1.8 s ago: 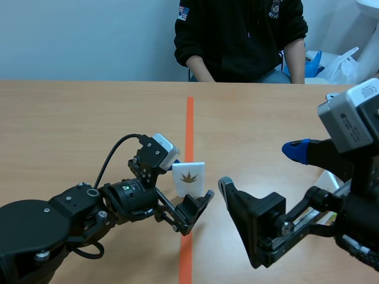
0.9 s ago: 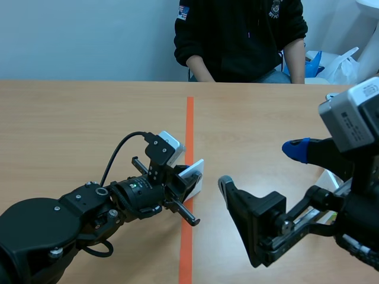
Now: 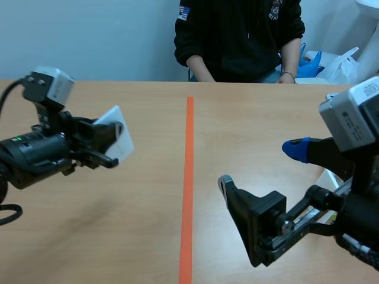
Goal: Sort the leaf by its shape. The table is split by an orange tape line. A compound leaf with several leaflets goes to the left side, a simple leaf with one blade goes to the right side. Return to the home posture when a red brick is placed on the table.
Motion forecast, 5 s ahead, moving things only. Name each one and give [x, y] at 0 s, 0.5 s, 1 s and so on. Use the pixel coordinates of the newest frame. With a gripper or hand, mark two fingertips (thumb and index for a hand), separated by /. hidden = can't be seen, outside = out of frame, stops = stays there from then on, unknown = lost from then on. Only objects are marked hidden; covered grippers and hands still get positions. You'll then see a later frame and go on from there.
white card with pointed palmate leaf: [113, 137] [43, 131] [6, 148] [5, 162] stops
white card with three-leaflet leaf: hidden [251, 85] [250, 85] [248, 85] hidden hidden [240, 82] [224, 74] [190, 160] [186, 193] [186, 193]
hand on the left: outside outside outside outside outside outside [236, 83]/[235, 88] [227, 78]/[224, 88] [204, 161]/[174, 175] [204, 183]/[166, 198] [207, 129]/[180, 141]
hand on the right: [275, 85]/[281, 91] [259, 82]/[267, 86] [254, 82]/[262, 85] [252, 82]/[260, 85] [246, 66]/[247, 71] [241, 54]/[237, 60] outside outside outside outside outside
robot's left gripper: [118, 139]/[119, 139] [42, 125]/[43, 125] [6, 147]/[6, 147] [2, 164]/[5, 163] outside/[25, 158] outside/[39, 131] [58, 151]/[95, 169] [66, 178]/[103, 195] [66, 178]/[103, 194] [74, 177]/[109, 198] [105, 198]/[135, 223]
robot's right gripper: [233, 177]/[293, 149] [233, 177]/[293, 149] [233, 177]/[293, 149] [233, 176]/[293, 149] [233, 171]/[293, 143] [233, 171]/[293, 143] [239, 168]/[299, 142] [251, 164]/[311, 138] [251, 164]/[311, 138] [251, 164]/[311, 138] [254, 162]/[314, 137]

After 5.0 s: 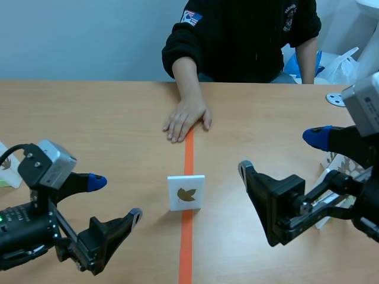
white card with three-leaflet leaf: [186, 193] [186, 193] [186, 193] [187, 193] [187, 196] [129, 157] [42, 169] [23, 180] [8, 193] [10, 193] [11, 194]
white card with fern leaf: hidden hidden hidden hidden hidden hidden hidden hidden [315, 82] [325, 82] [334, 82]
hand on the left: [207, 129]/[180, 141] [220, 85]/[213, 91] [221, 85]/[214, 91] [221, 85]/[214, 91] [220, 85]/[214, 91] [224, 86]/[217, 93] outside outside [222, 85]/[216, 92] stops
hand on the right: outside outside outside outside [314, 86]/[325, 89] [288, 72]/[293, 71] [291, 80]/[296, 81] [296, 81]/[301, 82] [315, 75]/[319, 76] [323, 74]/[328, 77] [332, 74]/[337, 77]
robot's left gripper: [105, 198]/[135, 223] [145, 194]/[171, 220] [169, 195]/[196, 221] [183, 197]/[195, 207] [189, 200]/[189, 200] [138, 164]/[138, 164] [47, 171]/[48, 171] [35, 186]/[35, 186] [17, 196]/[17, 196] outside/[26, 186] outside/[35, 156]

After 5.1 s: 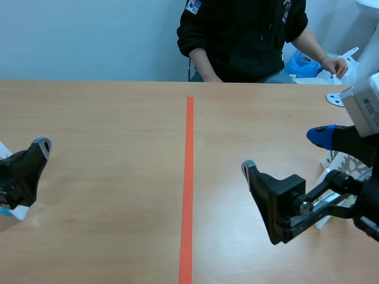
white card with fern leaf: [336, 82] [285, 68] [271, 70] [203, 131] [179, 176] [184, 185] [184, 185] [184, 185] [183, 186] [180, 189] [190, 168]
hand on the left: [224, 85]/[219, 92] [260, 80]/[256, 83] [266, 76]/[264, 82] [212, 132]/[191, 143] [202, 171]/[161, 181] [219, 153]/[171, 157] [223, 86]/[207, 95] [210, 84]/[203, 90] outside [218, 85]/[211, 92] [217, 85]/[211, 92]
hand on the right: [333, 73]/[339, 78] [294, 57]/[295, 62] [277, 54]/[280, 62] [291, 78]/[299, 83] [297, 88]/[307, 92] outside [304, 84]/[313, 87] [319, 74]/[323, 77] [288, 72]/[293, 73] [288, 74]/[293, 74] [317, 71]/[328, 76]
robot's left gripper: outside/[48, 155] [76, 160]/[119, 184] [111, 180]/[159, 206] [105, 177]/[154, 198] stops
robot's right gripper: [258, 161]/[319, 136] [275, 155]/[338, 130] [275, 155]/[338, 130] [275, 155]/[338, 130] [275, 155]/[338, 130] [275, 154]/[335, 131] [222, 165]/[268, 142] [175, 193]/[214, 163] [164, 199]/[191, 176] [175, 190]/[182, 183] [181, 172]/[183, 170]

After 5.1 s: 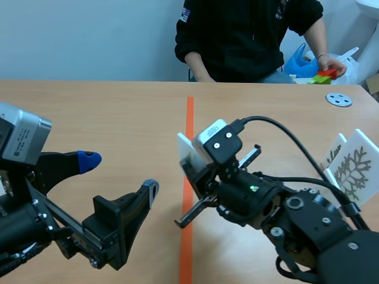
white card with fern leaf: [193, 162] [260, 159] [317, 181] [322, 214] [324, 223] [319, 223] stops
red and green brick flower: [324, 77] [253, 84] hidden hidden hidden hidden [178, 120] [182, 151] [185, 173] stops
hand on the left: [217, 85]/[211, 92] [233, 82]/[227, 86] [233, 83]/[227, 88] [231, 83]/[225, 88] [230, 83]/[224, 88] [225, 89]/[218, 92] [202, 115]/[189, 106] [200, 158]/[183, 145] [207, 154]/[192, 146] [210, 110]/[200, 111] [211, 83]/[204, 91]
hand on the right: [324, 70]/[337, 76] [250, 78]/[261, 83] [252, 83]/[261, 87] [300, 88]/[307, 92] outside outside outside outside outside outside outside
robot's left gripper: [106, 177]/[154, 198] [106, 177]/[154, 198] [106, 177]/[154, 198] [106, 177]/[154, 198] [106, 177]/[154, 198] [106, 177]/[154, 198] [106, 177]/[154, 198] [107, 181]/[155, 204] [88, 194]/[135, 223] [84, 192]/[132, 221] [84, 187]/[132, 216]
robot's right gripper: [189, 161]/[191, 159] [251, 150]/[254, 149] [311, 172]/[314, 171] [317, 209]/[320, 208] [316, 214]/[333, 213] [314, 201]/[338, 199] [323, 146]/outside [308, 169]/[371, 145] [281, 186]/[339, 161] [282, 177]/[341, 152] [286, 187]/[343, 165]

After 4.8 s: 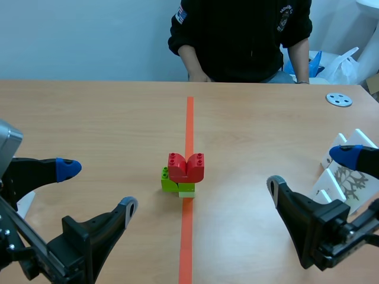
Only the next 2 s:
hand on the left: [211, 83]/[204, 91] outside outside outside [152, 3]/[147, 5]
robot's right gripper: [284, 177]/[343, 154] [286, 184]/[343, 162] [285, 180]/[342, 158] stops

